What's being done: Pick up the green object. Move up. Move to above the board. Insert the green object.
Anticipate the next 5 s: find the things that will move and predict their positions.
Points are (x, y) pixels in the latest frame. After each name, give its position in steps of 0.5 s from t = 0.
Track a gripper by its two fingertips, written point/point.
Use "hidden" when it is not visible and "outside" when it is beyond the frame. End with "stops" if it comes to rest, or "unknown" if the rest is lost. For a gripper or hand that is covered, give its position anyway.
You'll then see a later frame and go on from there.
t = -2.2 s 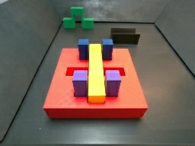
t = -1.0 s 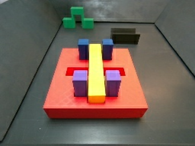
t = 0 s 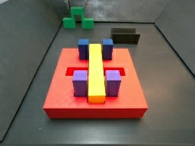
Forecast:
green arch-shaped block: (78, 18) (78, 18) (77, 18) (77, 17) (78, 17) (77, 11) hidden hidden hidden hidden hidden
gripper: (85, 10)/(69, 9) (84, 14)/(69, 12) (80, 13)/(73, 13) (81, 12)/(74, 12) (81, 12)/(74, 12) (82, 7)/(74, 7) outside outside outside outside outside

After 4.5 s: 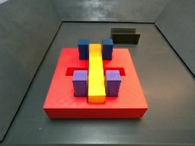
green arch-shaped block: hidden hidden (99, 5) (105, 22) (102, 40) (95, 42) (95, 44) (94, 45) (97, 45) (97, 47) (97, 51)
gripper: outside outside outside (117, 13)/(98, 13) (113, 33)/(96, 34) (97, 35)/(81, 36) (107, 38)/(91, 39) (101, 38)/(86, 39) (106, 38)/(90, 39) (102, 39)/(86, 40) (104, 45)/(89, 45)

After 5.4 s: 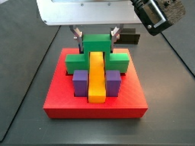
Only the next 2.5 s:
green arch-shaped block: (97, 55) (97, 57) (96, 57) (95, 57) (95, 61) (95, 66)
gripper: (104, 48)/(89, 48) (104, 51)/(90, 51) (104, 51)/(89, 51) (103, 51)/(88, 51) (101, 55)/(87, 55) (103, 65)/(89, 65)

